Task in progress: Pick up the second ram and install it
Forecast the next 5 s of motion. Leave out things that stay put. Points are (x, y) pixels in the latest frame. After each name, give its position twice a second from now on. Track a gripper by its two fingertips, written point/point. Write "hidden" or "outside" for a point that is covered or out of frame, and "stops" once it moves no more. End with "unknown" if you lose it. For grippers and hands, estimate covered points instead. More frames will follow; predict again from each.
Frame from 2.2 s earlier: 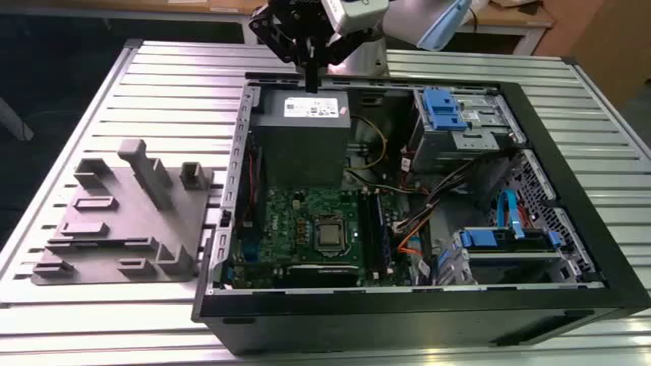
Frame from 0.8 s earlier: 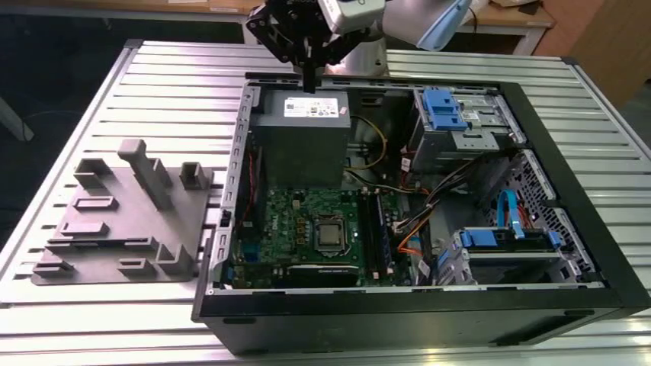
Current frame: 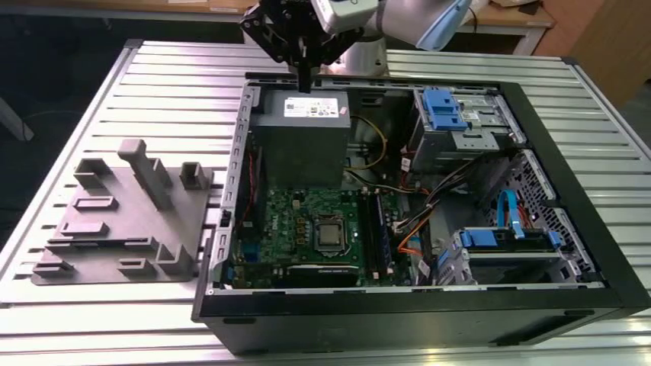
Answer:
gripper: (305, 97)/(305, 97) (300, 97)/(300, 97) (295, 97)/(295, 97) (290, 97)/(290, 97) (284, 97)/(284, 97) (277, 97)/(277, 97) (267, 98)/(267, 98) (256, 98)/(256, 98) (243, 98)/(243, 98) (231, 98)/(231, 98) (217, 98)/(217, 98)

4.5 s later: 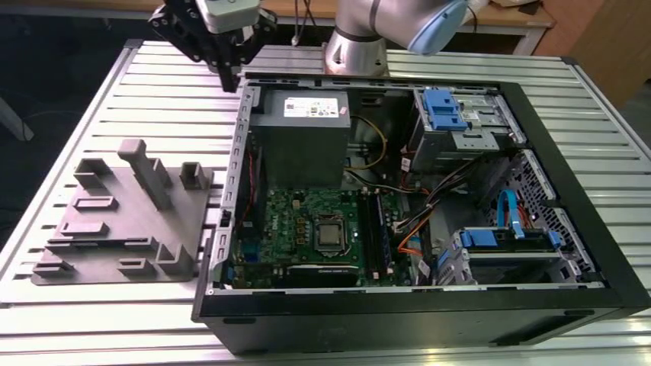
gripper: (231, 98)/(231, 98) (217, 98)/(217, 98) (206, 98)/(206, 98) (200, 100)/(200, 100) (191, 102)/(191, 102) (182, 106)/(182, 106) (173, 111)/(173, 111) (165, 115)/(165, 115) (157, 118)/(157, 118) (147, 120)/(147, 120) (135, 121)/(135, 121)

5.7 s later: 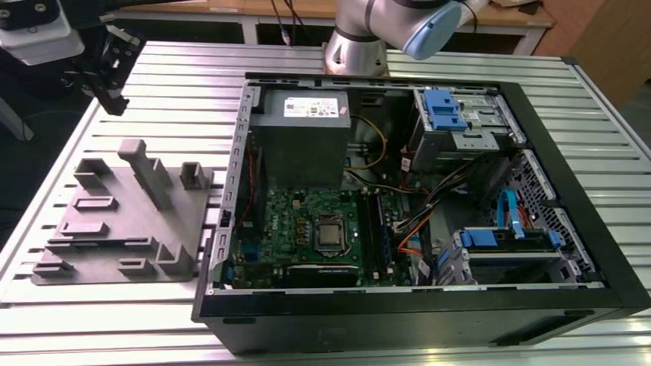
gripper: (121, 124)/(121, 124) (111, 125)/(111, 125) (101, 128)/(101, 128) (93, 133)/(93, 133) (88, 140)/(88, 140) (87, 147)/(87, 147) (84, 154)/(84, 154) (79, 161)/(79, 161) (76, 169)/(76, 169) (75, 176)/(75, 176) (74, 182)/(74, 182)

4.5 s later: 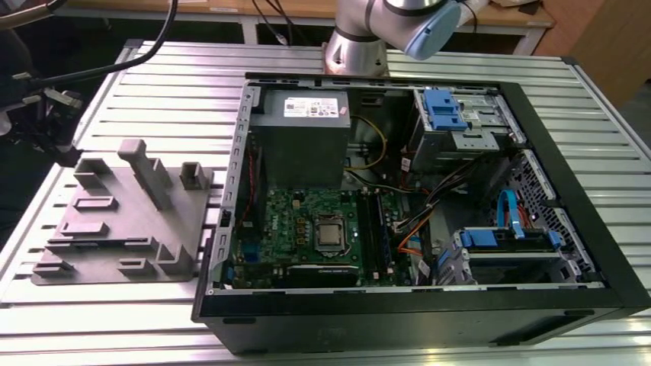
gripper: (75, 176)/(75, 176) (74, 182)/(74, 182) (73, 188)/(73, 188) (72, 192)/(72, 192) (72, 196)/(72, 196) (72, 200)/(72, 200) (73, 204)/(73, 204) (75, 208)/(75, 208) (75, 212)/(75, 212) stops

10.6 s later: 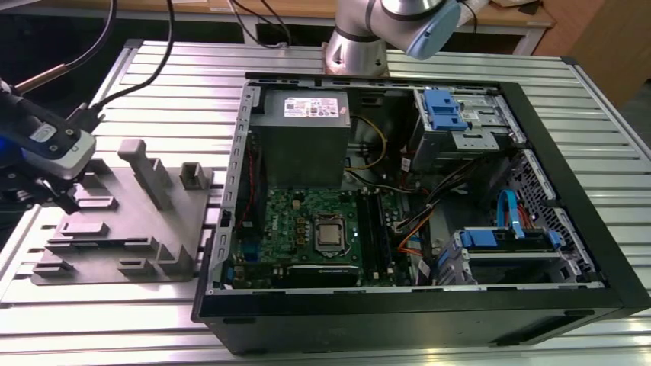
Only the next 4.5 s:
gripper: (76, 221)/(76, 221) (76, 222)/(76, 222) (76, 223)/(76, 223) (77, 225)/(77, 225) (78, 227)/(78, 227) (79, 229)/(79, 229) (79, 230)/(79, 230) stops

